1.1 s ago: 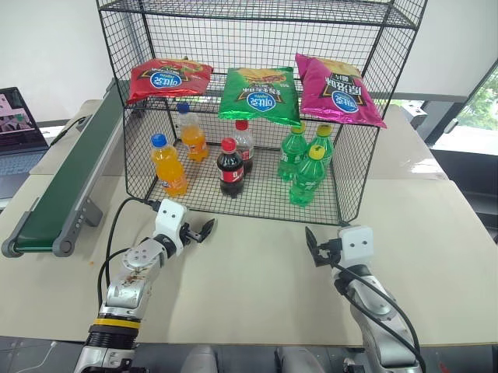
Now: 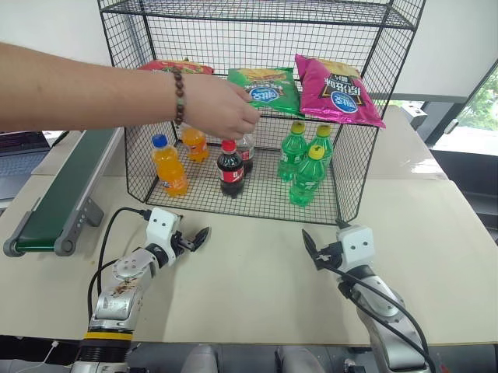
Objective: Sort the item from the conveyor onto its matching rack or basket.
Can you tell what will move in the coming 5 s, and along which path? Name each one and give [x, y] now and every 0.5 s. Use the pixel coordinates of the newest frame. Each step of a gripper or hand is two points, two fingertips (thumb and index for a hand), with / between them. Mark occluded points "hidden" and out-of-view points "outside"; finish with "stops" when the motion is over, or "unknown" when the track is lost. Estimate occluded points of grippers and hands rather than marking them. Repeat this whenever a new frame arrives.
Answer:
green chip bag: [263, 92] [205, 81] [121, 72] [108, 104] [95, 124] [86, 144] [72, 168] [56, 200] [42, 232] [44, 227] [91, 156]
left gripper: [210, 227]/[183, 216] [206, 225]/[178, 214] [200, 222]/[173, 211] [196, 221]/[169, 211] [177, 216]/[149, 211] [49, 211]/[44, 206] [20, 254]/[7, 227] [23, 258]/[12, 234] [16, 260]/[12, 245] [20, 241]/[17, 231] [78, 132]/[76, 119]
right gripper: [302, 228]/[337, 220] [299, 227]/[333, 218] [296, 226]/[329, 216] [293, 225]/[325, 214] [278, 221]/[307, 203] [236, 228]/[249, 189] [220, 230]/[223, 181] [218, 234]/[218, 181] [217, 232]/[215, 178] [218, 227]/[220, 176] [235, 188]/[253, 149]
human hand: [253, 98]/[259, 111] [186, 76]/[194, 87] [96, 69]/[102, 76] [89, 99]/[100, 112] outside outside outside outside outside outside outside

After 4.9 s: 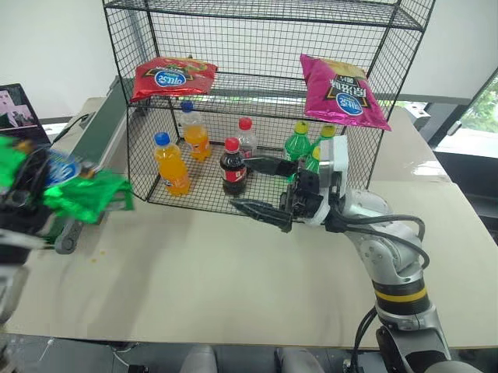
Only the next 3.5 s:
green chip bag: [58, 179] [219, 66] [255, 66] [263, 98] [258, 93] [261, 94] [267, 92] [271, 95]
left gripper: [47, 161]/[44, 148] [204, 16]/[201, 2] [246, 42]/[246, 31] [244, 88]/[244, 79] [238, 86]/[237, 76] [245, 89]/[248, 77] [251, 96]/[258, 74] [264, 114]/[276, 78]
right gripper: [230, 201]/[242, 161] [259, 136]/[298, 103] [270, 134]/[315, 105] [268, 137]/[312, 106] [264, 139]/[307, 109] [268, 136]/[312, 108] [270, 136]/[314, 108] [268, 138]/[310, 111]

